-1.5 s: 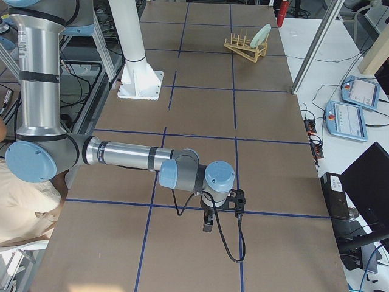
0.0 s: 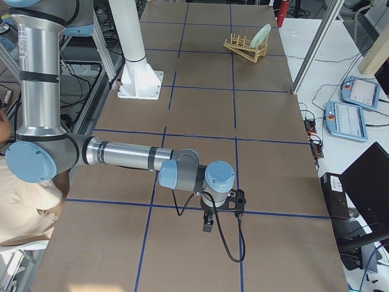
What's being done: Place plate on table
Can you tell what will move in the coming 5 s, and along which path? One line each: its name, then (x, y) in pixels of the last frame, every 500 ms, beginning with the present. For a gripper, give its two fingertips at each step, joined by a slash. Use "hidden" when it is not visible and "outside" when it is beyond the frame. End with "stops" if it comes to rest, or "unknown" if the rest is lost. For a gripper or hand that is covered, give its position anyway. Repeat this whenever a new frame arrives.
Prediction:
pale green plate: (261, 36) (261, 36) (261, 36) (261, 36) (261, 36) (263, 31) (263, 27) (251, 24) (231, 39) (218, 52) (210, 61)
right gripper: outside (244, 15)/(251, 12) (250, 19)/(258, 15) (257, 23)/(266, 18) (264, 27)/(273, 21) (268, 20)/(274, 17) (271, 15)/(273, 13) (260, 14)/(262, 13) (240, 36)/(242, 35) (225, 55)/(227, 54) (215, 67)/(216, 68)

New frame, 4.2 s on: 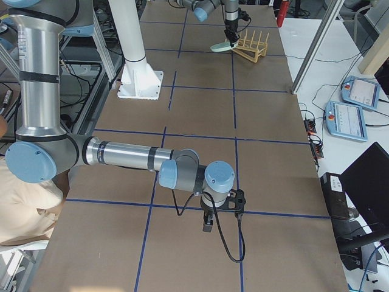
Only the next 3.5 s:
pale green plate: (224, 46) (215, 55) (208, 63) stops
right gripper: (232, 46)/(234, 45) (222, 59)/(223, 59) (214, 68)/(215, 69) (226, 49)/(228, 51) (236, 30)/(237, 31) (237, 11)/(238, 12) outside outside

